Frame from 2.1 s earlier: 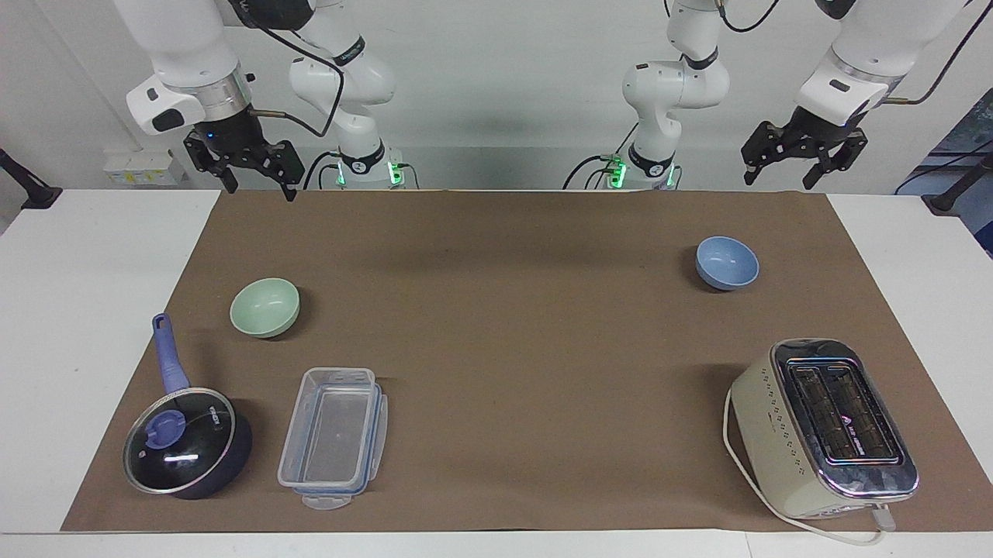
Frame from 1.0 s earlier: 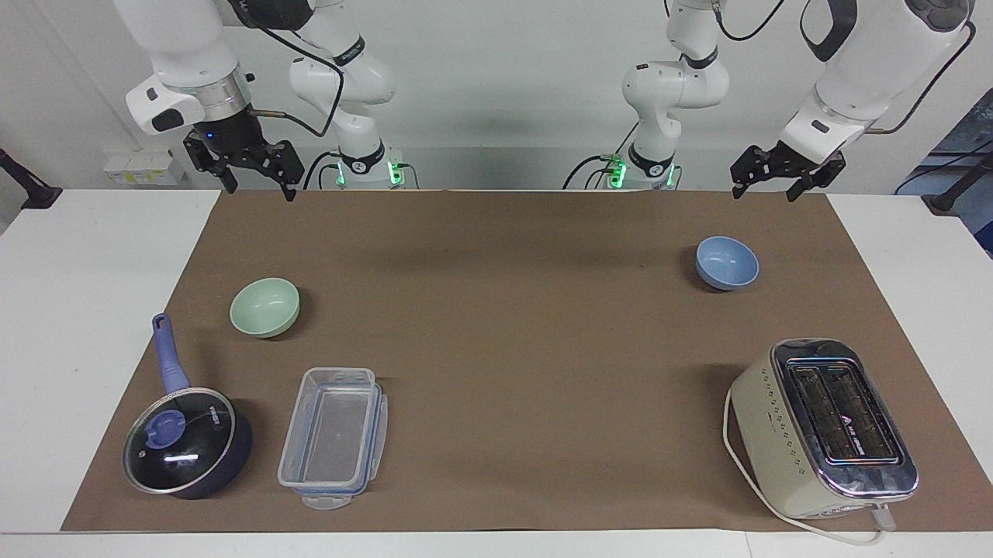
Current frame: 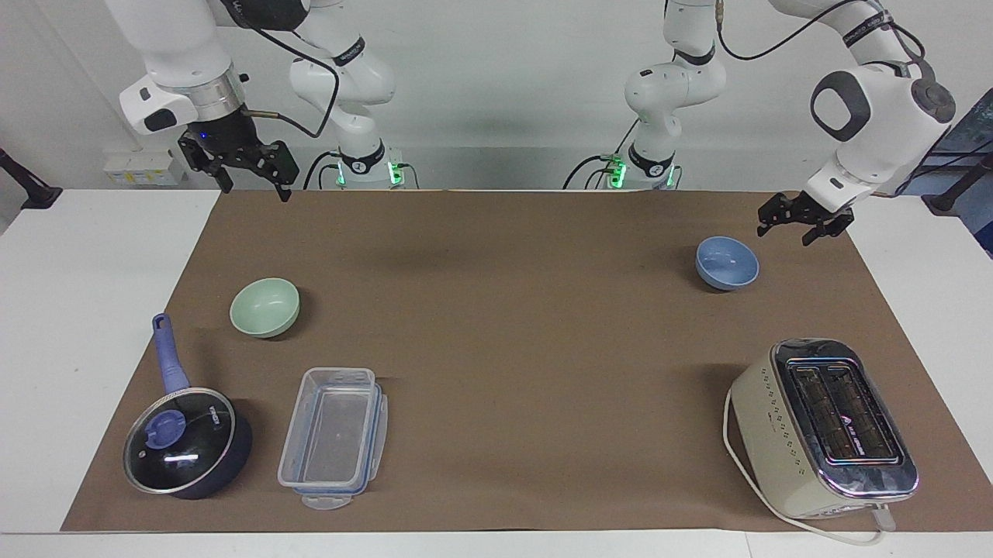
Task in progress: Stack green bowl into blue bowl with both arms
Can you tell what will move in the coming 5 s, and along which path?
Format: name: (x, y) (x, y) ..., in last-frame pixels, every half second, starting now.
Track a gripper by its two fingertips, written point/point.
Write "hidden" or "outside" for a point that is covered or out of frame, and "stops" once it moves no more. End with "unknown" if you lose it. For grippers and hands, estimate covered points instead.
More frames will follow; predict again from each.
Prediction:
blue bowl: (726, 263) (726, 263) (723, 259) (739, 251) (708, 261) (646, 275) (569, 277) (534, 279) stops
robot's left gripper: (762, 232)/(804, 240) (743, 253)/(775, 260) (744, 264)/(749, 265) (762, 257)/(764, 258) (715, 273)/(716, 274) (625, 283)/(626, 283) (553, 276)/(559, 276) (582, 289)/(619, 289) (682, 277)/(726, 279) (743, 238)/(792, 238) (753, 216)/(805, 217)
robot's right gripper: (230, 188)/(284, 196) (230, 188)/(284, 196) (230, 188)/(284, 196) (229, 188)/(284, 197) (217, 202)/(272, 210) (183, 234)/(238, 239) (171, 272)/(220, 274) (189, 293)/(235, 295) (219, 309)/(260, 311) (230, 311)/(253, 313) (240, 312)/(242, 312)

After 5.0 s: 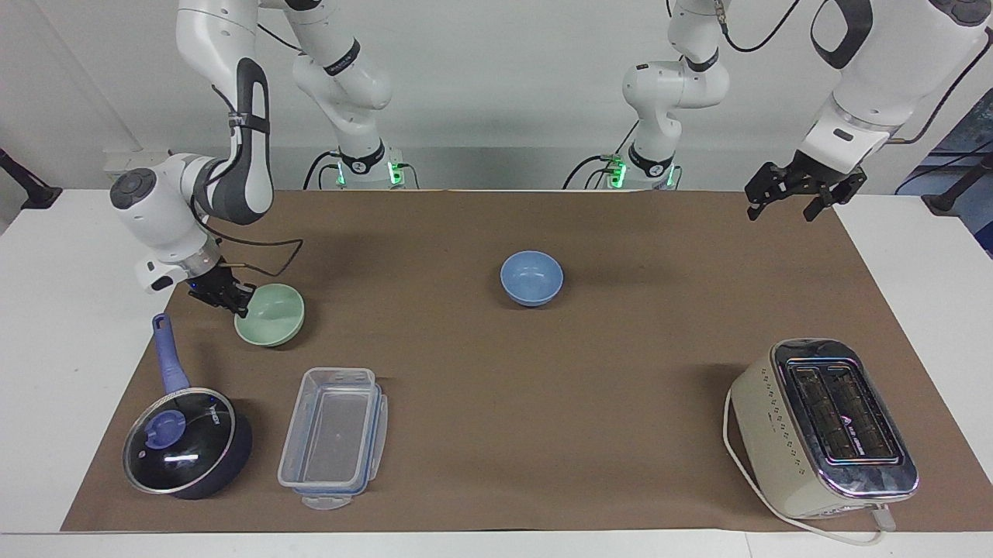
green bowl: (268, 315) (297, 274) (403, 244) (499, 245) (525, 259) (530, 263) (534, 266) stops
robot's left gripper: (753, 216)/(805, 217) (755, 217)/(806, 217) (756, 217)/(807, 217) (756, 217)/(807, 217) (756, 216)/(807, 217) (756, 216)/(807, 217) (756, 216)/(807, 217) (756, 216)/(807, 217) (756, 216)/(807, 217) (754, 216)/(806, 216) (720, 224)/(770, 226)
robot's right gripper: (240, 311)/(242, 312) (266, 277)/(268, 277) (367, 251)/(369, 250) (469, 251)/(471, 251) (495, 269)/(497, 269) (498, 270)/(500, 269) (506, 274)/(508, 273) (503, 276)/(504, 275) (500, 277)/(506, 275) (468, 276)/(507, 270) (378, 254)/(425, 253)

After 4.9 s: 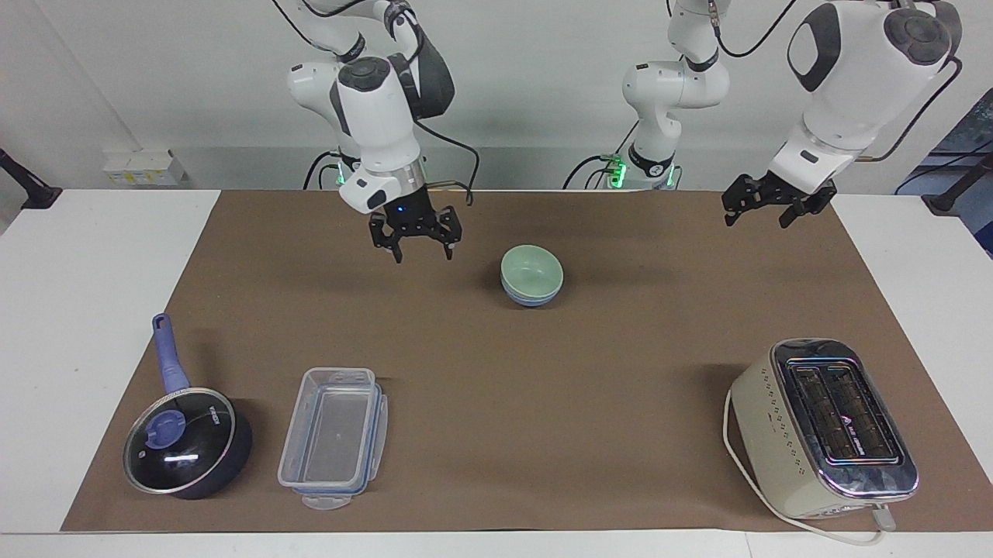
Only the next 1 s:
robot's left gripper: (732, 221)/(782, 223) (732, 219)/(783, 221) (770, 214)/(821, 216)
robot's right gripper: (403, 260)/(450, 257) (290, 244)/(339, 246) (249, 214)/(303, 219)

